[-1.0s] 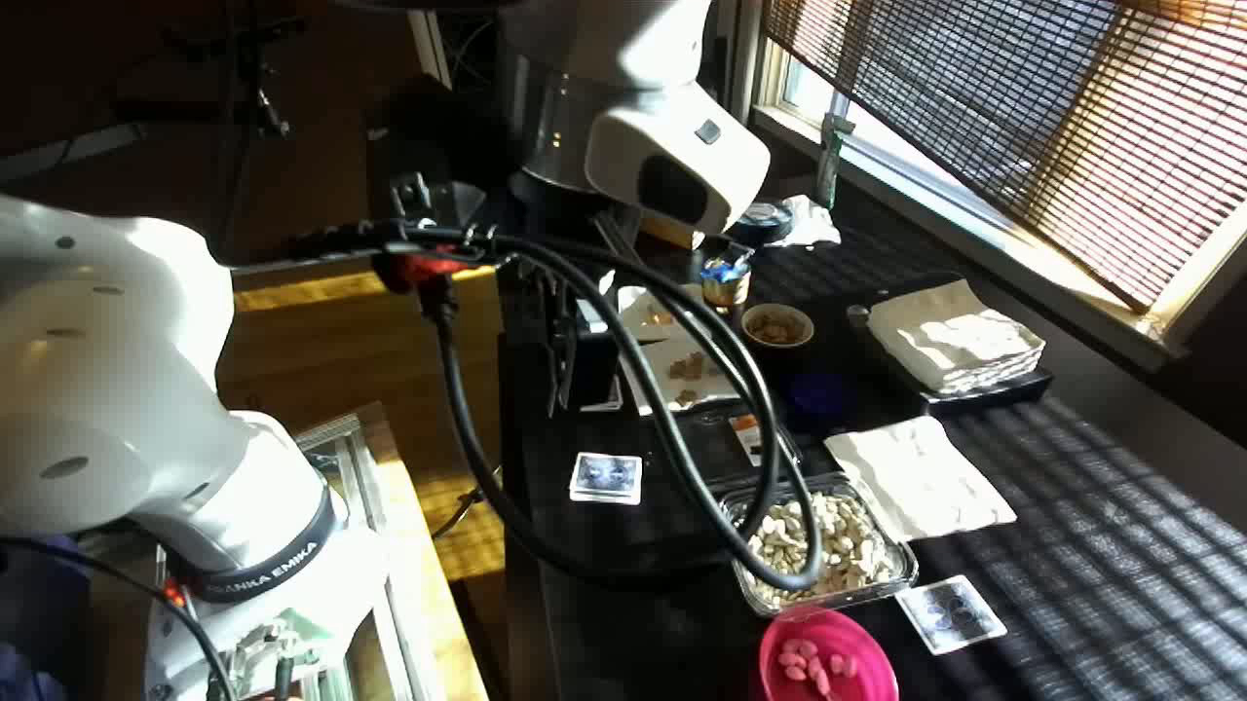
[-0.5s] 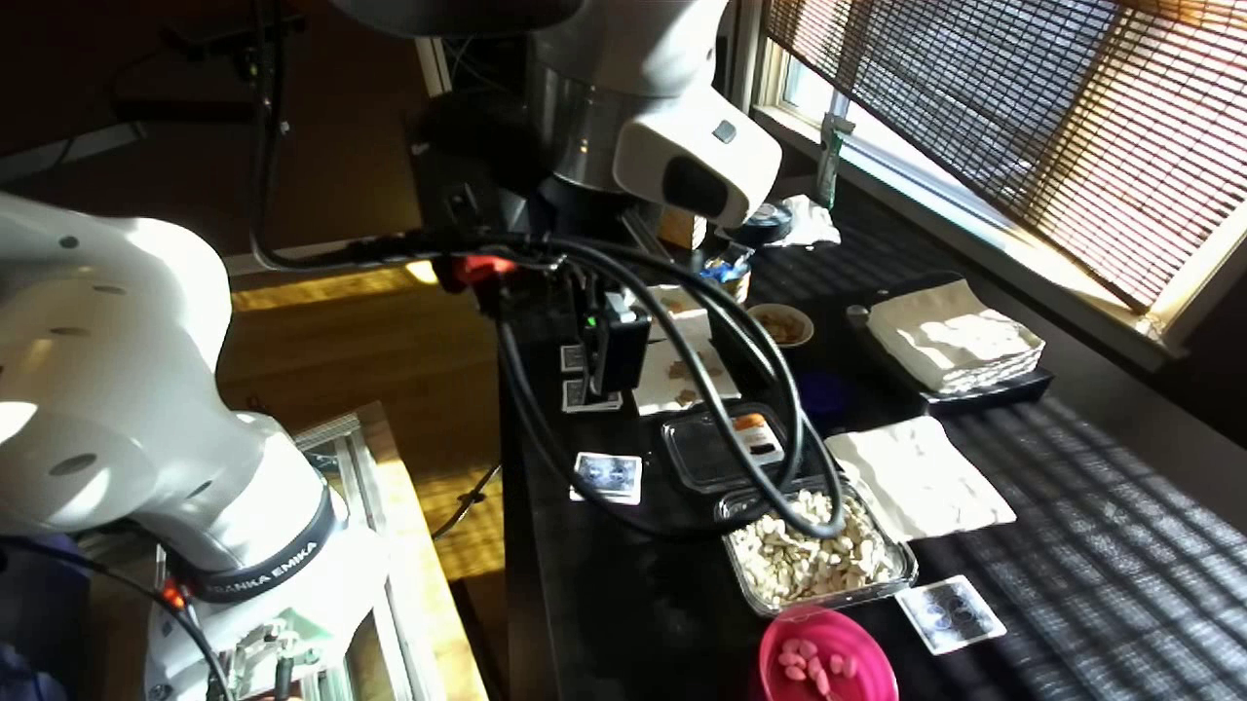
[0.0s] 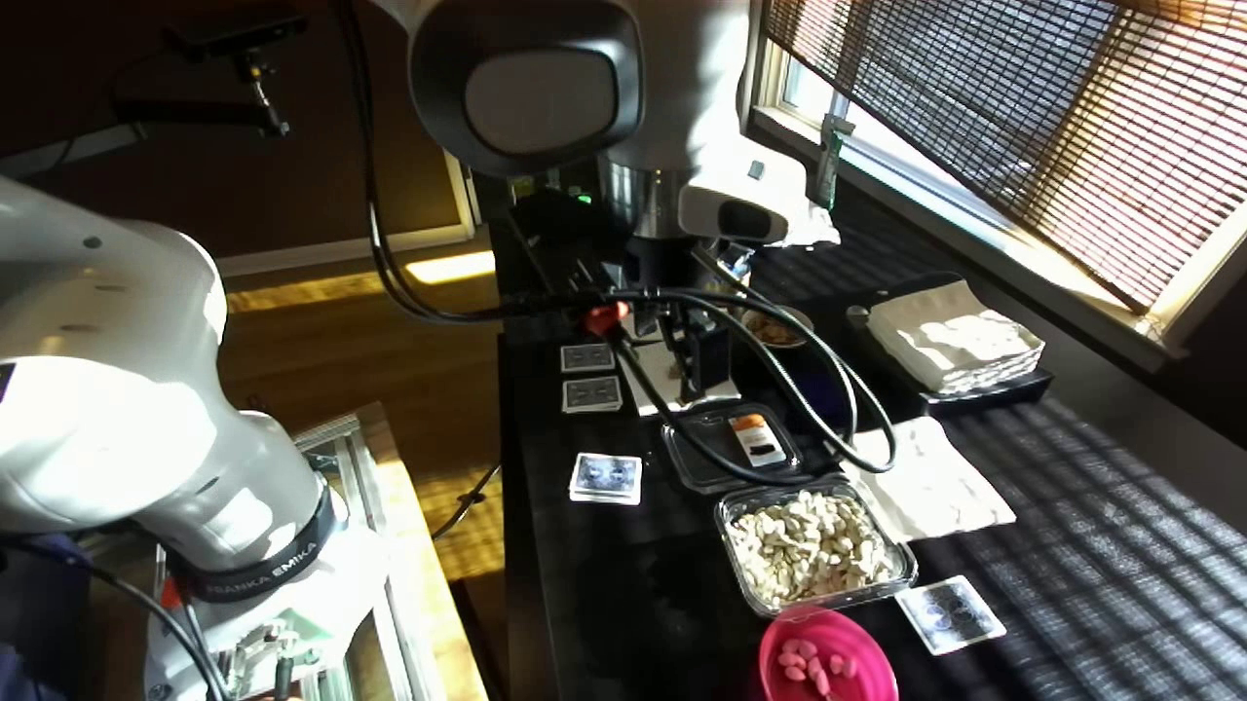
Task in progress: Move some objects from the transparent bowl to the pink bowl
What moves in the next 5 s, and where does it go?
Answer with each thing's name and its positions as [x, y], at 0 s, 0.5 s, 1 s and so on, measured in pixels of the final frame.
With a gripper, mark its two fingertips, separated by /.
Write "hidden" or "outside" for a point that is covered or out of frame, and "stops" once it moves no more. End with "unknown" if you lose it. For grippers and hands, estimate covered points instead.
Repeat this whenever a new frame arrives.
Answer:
gripper: [692, 395]/[649, 335] [707, 425]/[667, 364] [723, 471]/[704, 403] [757, 495]/[752, 428] [782, 530]/[787, 463] [796, 554]/[809, 489] [810, 570]/[830, 505] [805, 577]/[826, 514] [810, 566]/[822, 531] [812, 558]/[818, 542] [814, 558]/[819, 542]

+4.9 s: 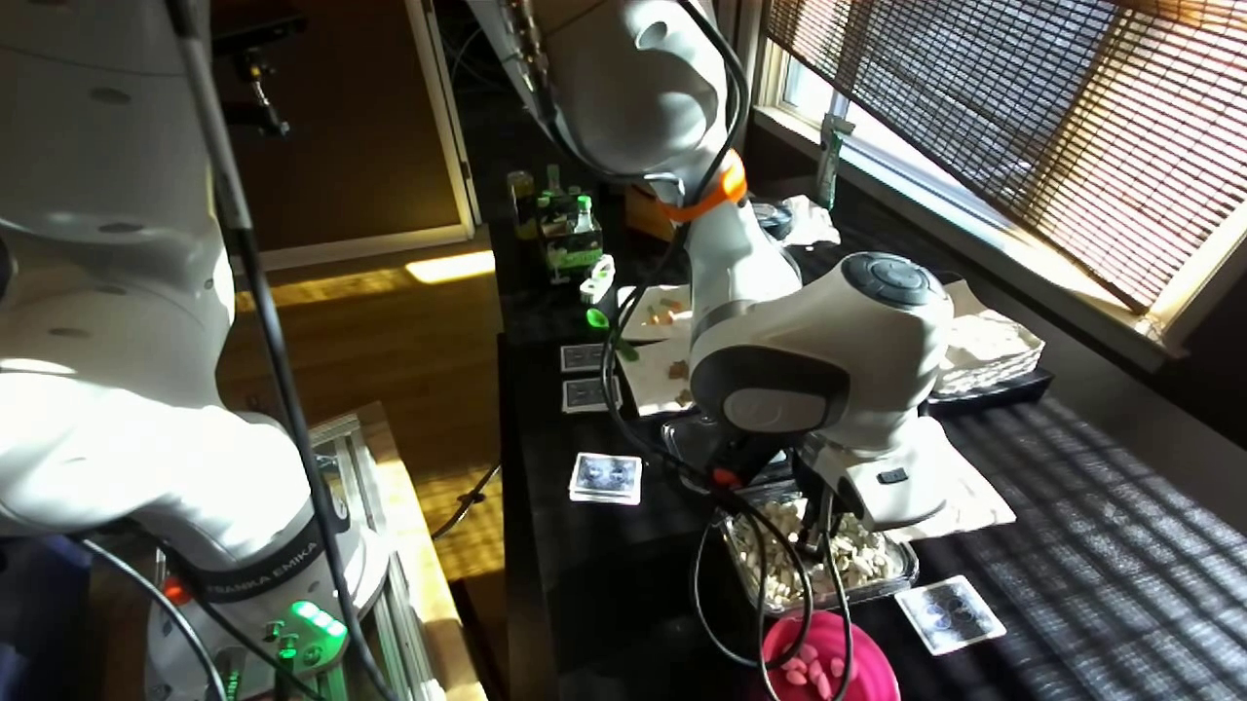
clump of small white pieces: [807, 557] [818, 557] [831, 554] hidden hidden hidden hidden hidden hidden [816, 676] [816, 676]
gripper: [813, 557]/[819, 542] [822, 561]/[828, 545] [837, 557]/[843, 540] [850, 586]/[857, 568] [859, 664]/[868, 642] [848, 671]/[857, 645] [836, 695]/[860, 622] outside/[867, 611] [846, 678]/[865, 583] [840, 551]/[823, 458] [814, 479]/[769, 402]

